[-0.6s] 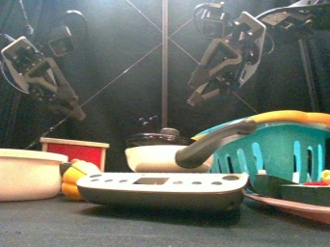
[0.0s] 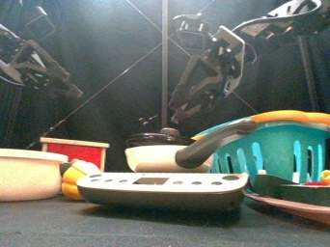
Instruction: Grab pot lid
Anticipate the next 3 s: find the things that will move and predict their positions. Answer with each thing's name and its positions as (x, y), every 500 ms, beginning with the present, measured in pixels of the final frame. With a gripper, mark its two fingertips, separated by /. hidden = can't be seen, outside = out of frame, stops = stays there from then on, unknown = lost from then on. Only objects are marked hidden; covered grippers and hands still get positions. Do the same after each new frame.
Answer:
left gripper: (81, 95)/(77, 97) (74, 96)/(70, 98) (68, 97)/(63, 100) stops
right gripper: (171, 105)/(173, 122) (167, 119)/(174, 129) (164, 133)/(174, 136) (164, 133)/(174, 136) (164, 133)/(175, 136) (164, 134)/(174, 136) (164, 135)/(172, 137)

